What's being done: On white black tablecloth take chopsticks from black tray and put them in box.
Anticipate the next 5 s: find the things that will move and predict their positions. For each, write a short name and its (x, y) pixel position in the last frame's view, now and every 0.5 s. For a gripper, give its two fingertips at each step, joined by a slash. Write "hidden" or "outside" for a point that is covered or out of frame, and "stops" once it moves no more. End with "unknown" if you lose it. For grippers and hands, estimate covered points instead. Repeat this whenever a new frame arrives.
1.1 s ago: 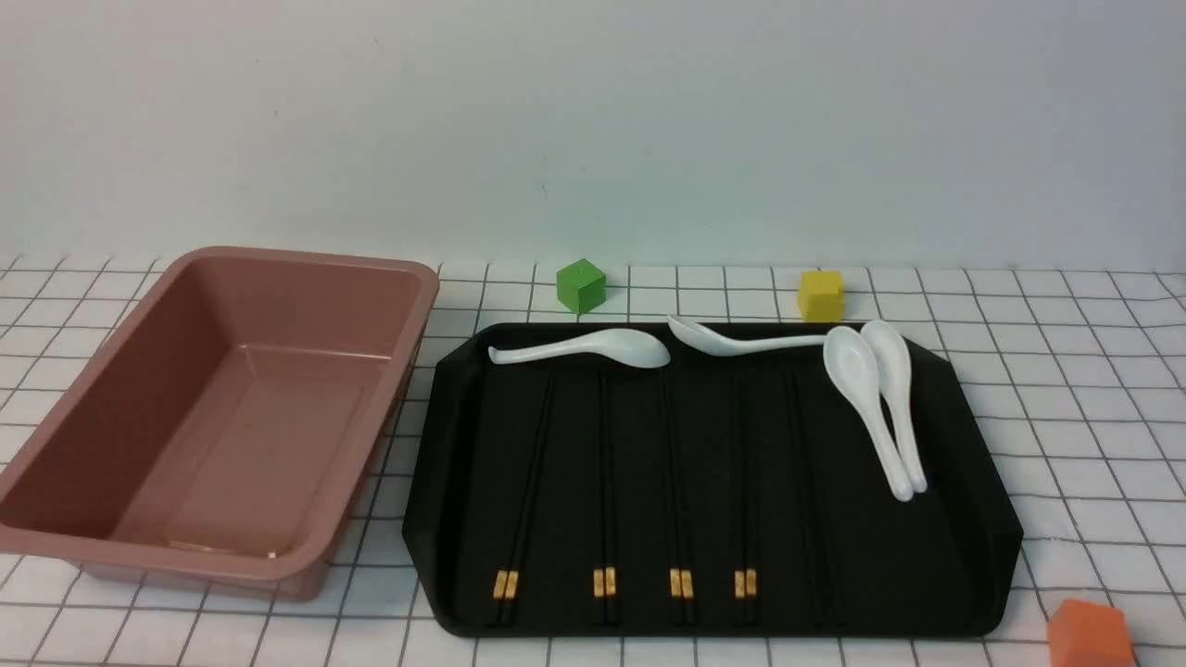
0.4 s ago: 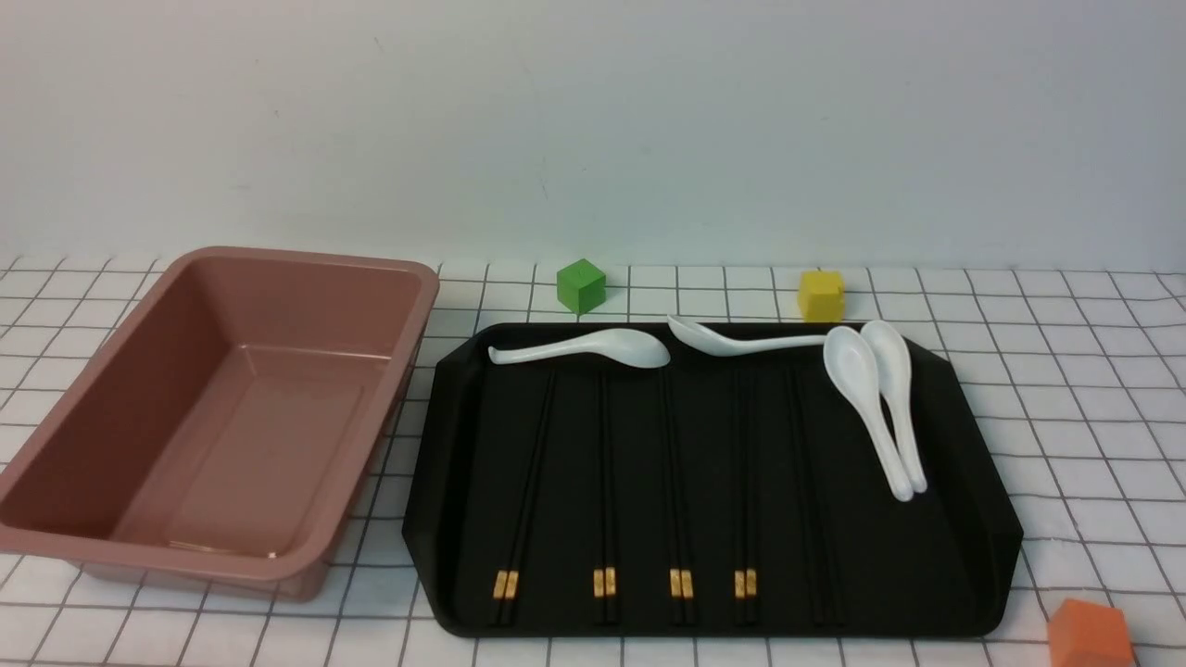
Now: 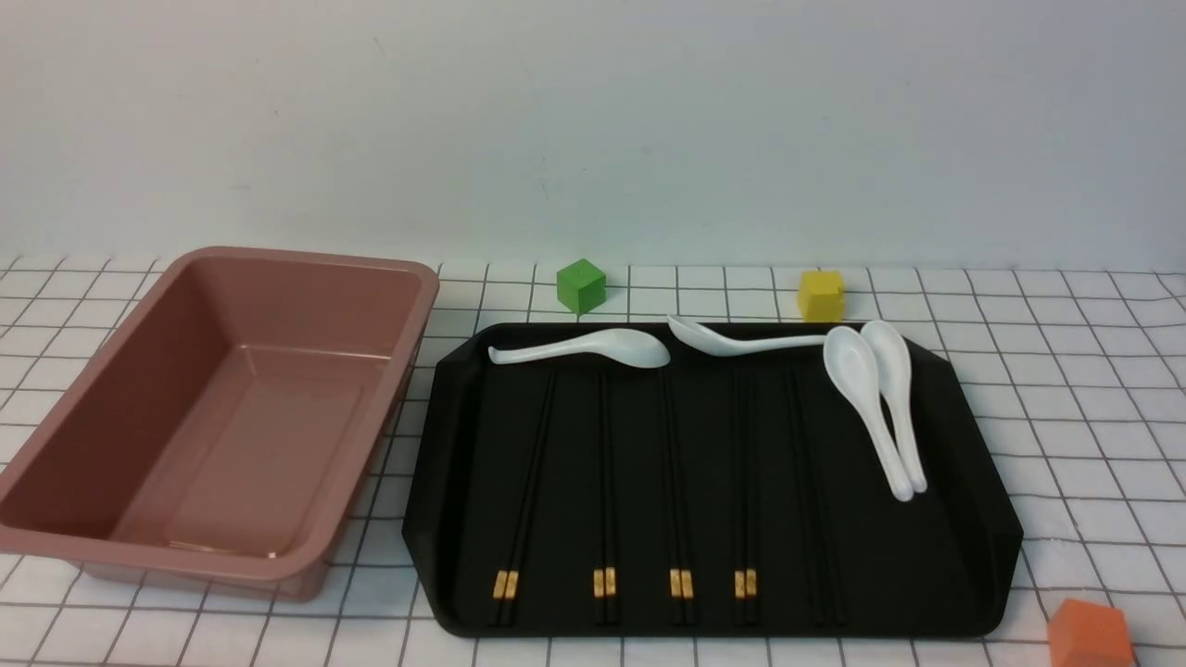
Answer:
pair of black chopsticks with gold bands: (526, 495) (526, 495) (526, 495) (526, 495) (526, 495) (526, 495) (526, 495) (526, 495) (506, 486) (354, 423) (203, 360)
robot's left gripper: outside outside outside outside outside (257, 555)/(257, 555) (510, 581)/(524, 579) (478, 560)/(523, 568) (503, 561)/(523, 564) (457, 398)/(479, 397) (178, 420)/(200, 416)

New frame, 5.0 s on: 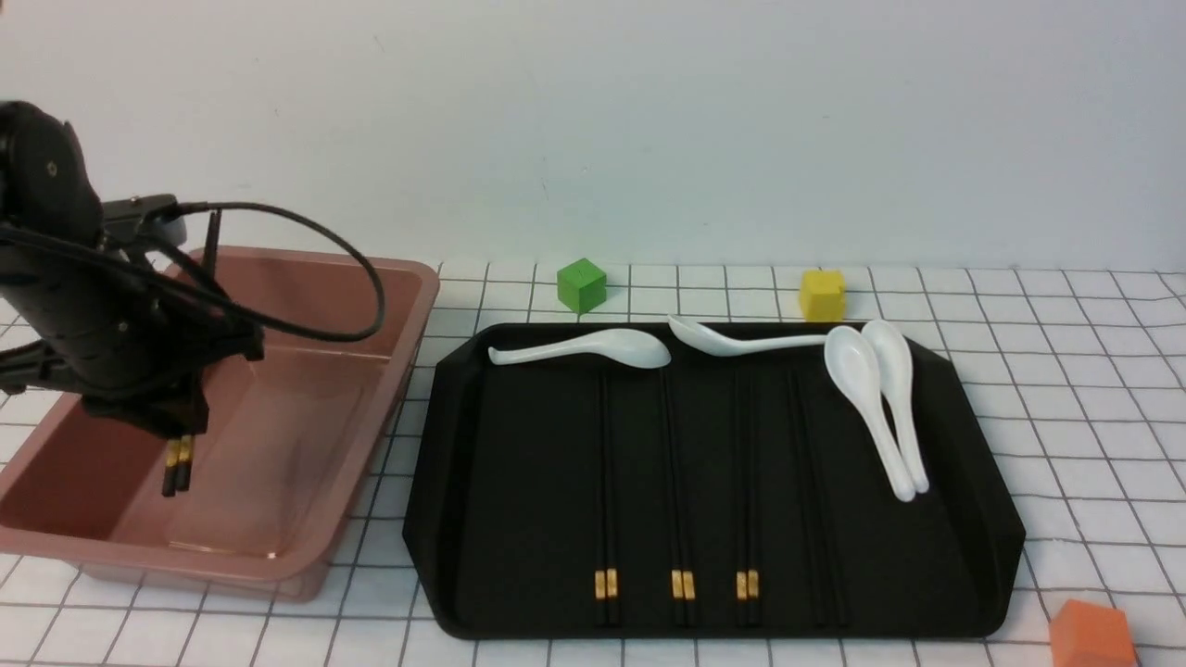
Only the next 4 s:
pair of black chopsticks with gold bands: (193, 356) (223, 442) (228, 454) stops
robot's left gripper: (178, 424)/(199, 420) (153, 447)/(187, 444) (36, 386)/(36, 386) outside outside outside outside outside outside

